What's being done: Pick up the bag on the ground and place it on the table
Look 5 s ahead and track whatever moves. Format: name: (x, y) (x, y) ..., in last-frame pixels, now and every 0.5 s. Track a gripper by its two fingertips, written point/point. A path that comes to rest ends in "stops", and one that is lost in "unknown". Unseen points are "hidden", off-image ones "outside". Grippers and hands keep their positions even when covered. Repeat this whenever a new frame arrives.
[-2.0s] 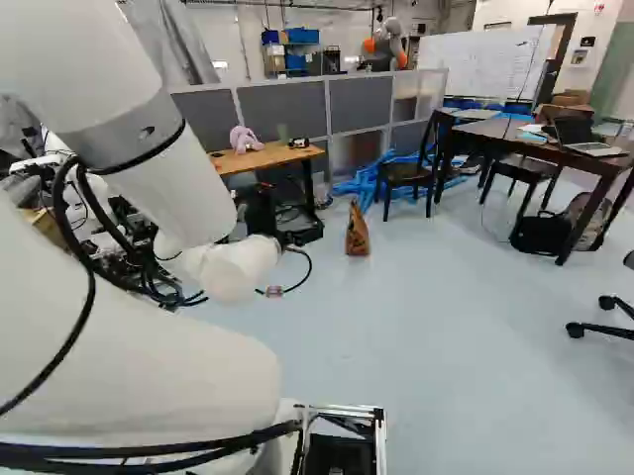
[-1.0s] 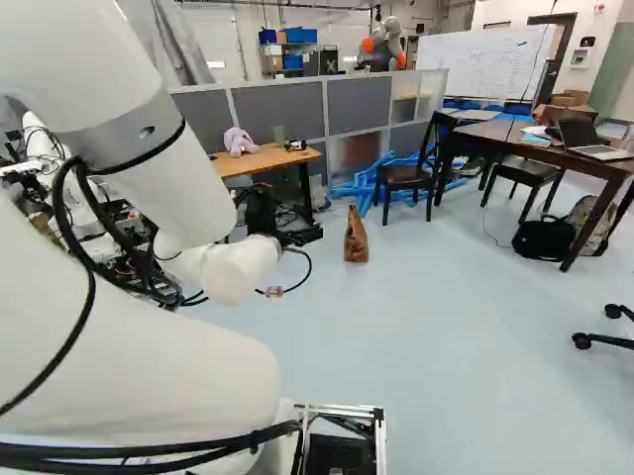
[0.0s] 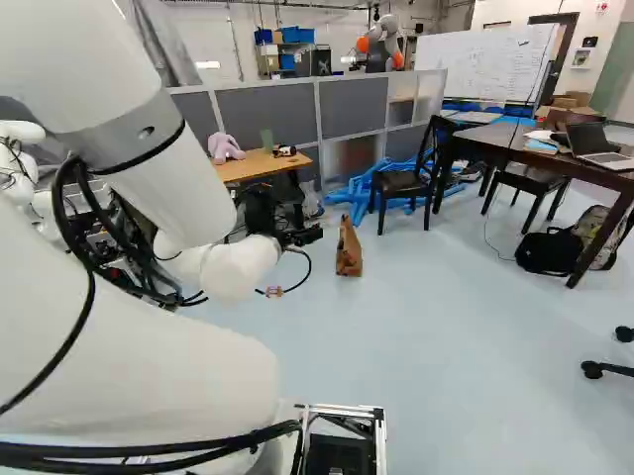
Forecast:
brown paper bag: (349, 249) (343, 260) (336, 273) (332, 288) (329, 302) stops
black two-finger gripper: (274, 224)/(322, 230) (274, 224)/(322, 230) (274, 224)/(322, 230) (274, 224)/(322, 230) (274, 224)/(322, 230) (276, 221)/(323, 226) (277, 219)/(325, 223) (278, 216)/(327, 219) stops

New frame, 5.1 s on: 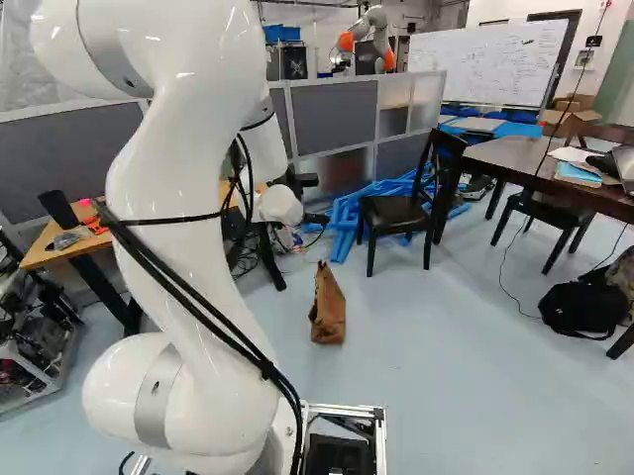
black two-finger gripper: (284, 218)/(329, 219) (286, 225)/(330, 225) (288, 235)/(331, 233) (291, 246)/(332, 242) (293, 259)/(333, 253) (296, 273)/(335, 266) (299, 283)/(336, 275) (301, 288)/(337, 280) (302, 293)/(338, 285) (304, 296)/(339, 288) (305, 298)/(338, 290)

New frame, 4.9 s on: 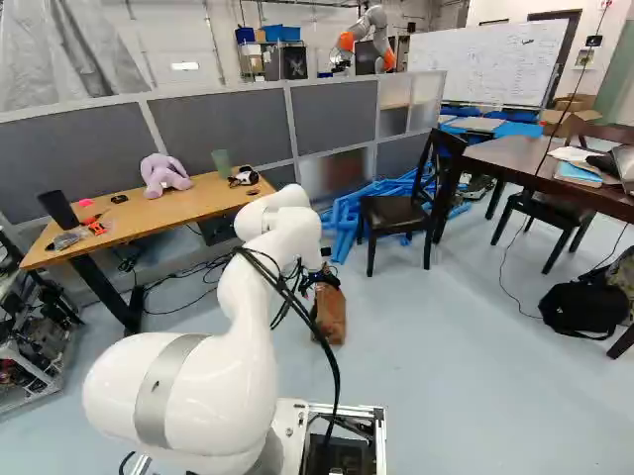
brown paper bag: (328, 307) (328, 307) (328, 307) (327, 308) (324, 308) (323, 304) (322, 300) (322, 296) (321, 291) (320, 287) (320, 282)
black two-finger gripper: (305, 298)/(339, 290) (307, 298)/(337, 292) (308, 300)/(336, 294) (318, 300)/(325, 298) (317, 299)/(323, 298) (316, 294)/(322, 293) (316, 289)/(322, 288) (315, 283)/(322, 282) (314, 277)/(321, 276) (314, 272)/(321, 271) (314, 267)/(321, 266)

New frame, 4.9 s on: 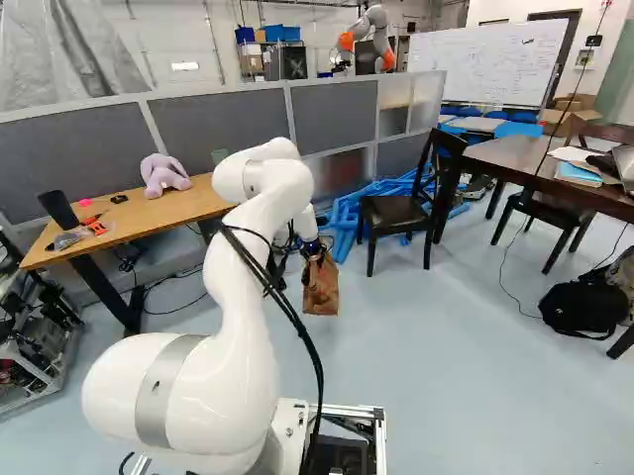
brown paper bag: (320, 283) (320, 278) (319, 274) (318, 270) (317, 266) (316, 261) (314, 256) (313, 248) (312, 240) (311, 231) (311, 222)
black two-finger gripper: (314, 268)/(321, 267) (313, 263)/(320, 262) (313, 258)/(320, 257) (312, 253)/(319, 252) (311, 248)/(318, 247) (310, 243)/(317, 242) (309, 236)/(316, 235) (308, 229)/(315, 228) (307, 221)/(314, 220) (306, 213)/(313, 212) (306, 203)/(313, 202)

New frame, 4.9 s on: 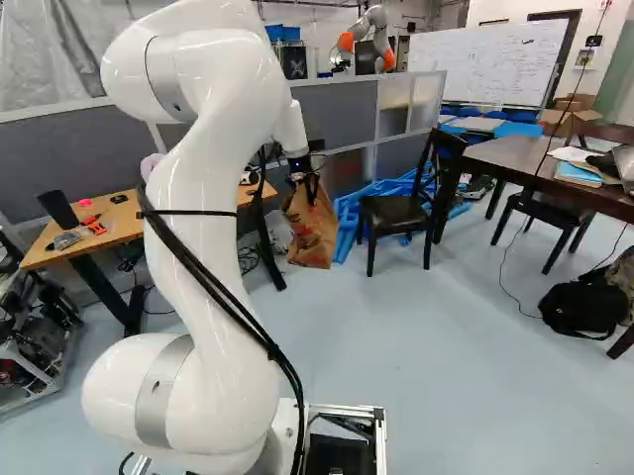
brown paper bag: (311, 224) (310, 215) (309, 208) (308, 200) (306, 192) (305, 184) (303, 178) stops
black two-finger gripper: (306, 205)/(313, 204) (305, 197)/(312, 196) (304, 189)/(311, 188) (303, 180)/(310, 179) (302, 172)/(309, 171) (301, 163)/(308, 162) (300, 157)/(307, 156) stops

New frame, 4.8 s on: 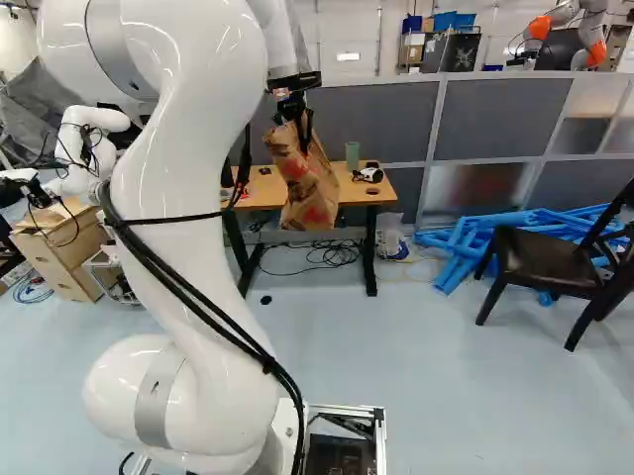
black two-finger gripper: (300, 155)/(307, 154) (300, 155)/(307, 154) (300, 155)/(307, 154) (300, 155)/(307, 154) (300, 155)/(307, 154) (300, 155)/(307, 154) (300, 155)/(307, 154) (300, 155)/(307, 154) (301, 155)/(308, 154) (298, 152)/(304, 151) (292, 147)/(298, 146)

